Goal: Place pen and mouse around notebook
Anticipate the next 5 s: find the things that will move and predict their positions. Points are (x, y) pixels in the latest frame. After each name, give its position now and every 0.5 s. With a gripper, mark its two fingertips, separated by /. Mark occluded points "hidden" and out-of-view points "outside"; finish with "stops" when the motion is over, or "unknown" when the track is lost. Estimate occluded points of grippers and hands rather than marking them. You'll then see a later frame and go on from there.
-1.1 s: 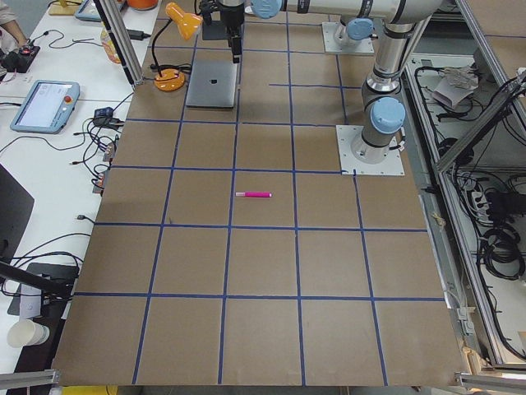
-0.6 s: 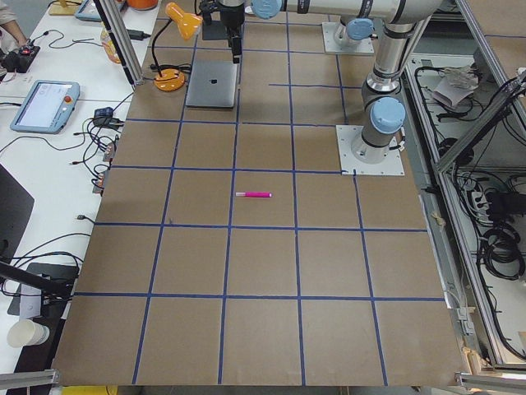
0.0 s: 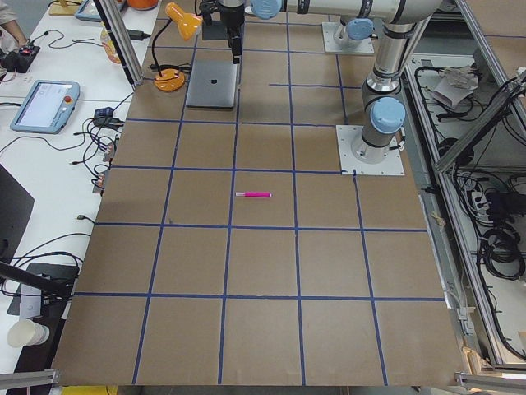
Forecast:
pink pen: (253, 195) (253, 195) (253, 195) (253, 195) (253, 195) (253, 195) (253, 195) (252, 190) (251, 180) (244, 140) (245, 106)
right gripper: (236, 64)/(236, 60) (238, 77)/(238, 73) (238, 100)/(238, 95) (236, 144)/(237, 138) (246, 178)/(247, 171) (252, 196)/(252, 190) (252, 198)/(252, 192) (252, 193)/(252, 188) (252, 183)/(252, 178) (248, 141)/(245, 137) (249, 107)/(245, 104)

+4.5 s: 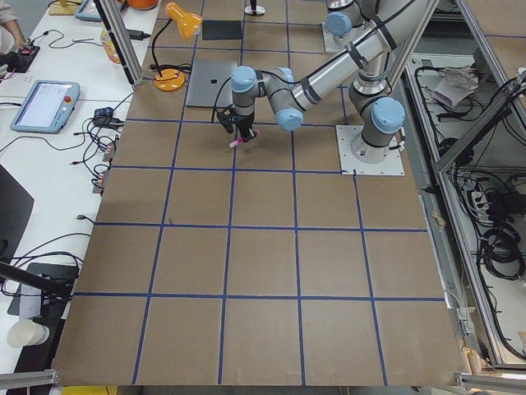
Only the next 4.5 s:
pink pen: (244, 139) (245, 106) (247, 83) (251, 83) (256, 82) (259, 82) stops
white computer mouse: (255, 10) (255, 9) (251, 9) (240, 9) (228, 10) (221, 14) (218, 24) (216, 28) stops
right gripper: (248, 141)/(245, 137) (249, 107)/(245, 104) (250, 83)/(246, 81) (254, 82)/(250, 81) (258, 82)/(254, 81) (261, 78)/(256, 78) (262, 72)/(258, 71) (258, 65)/(255, 63) (247, 57)/(247, 54) (245, 58)/(245, 54)
left gripper: (254, 13)/(254, 7) (254, 13)/(254, 7) (251, 13)/(251, 7) (240, 13)/(240, 7) (229, 14)/(229, 8) (222, 18)/(222, 12) (219, 26)/(219, 21) outside outside outside

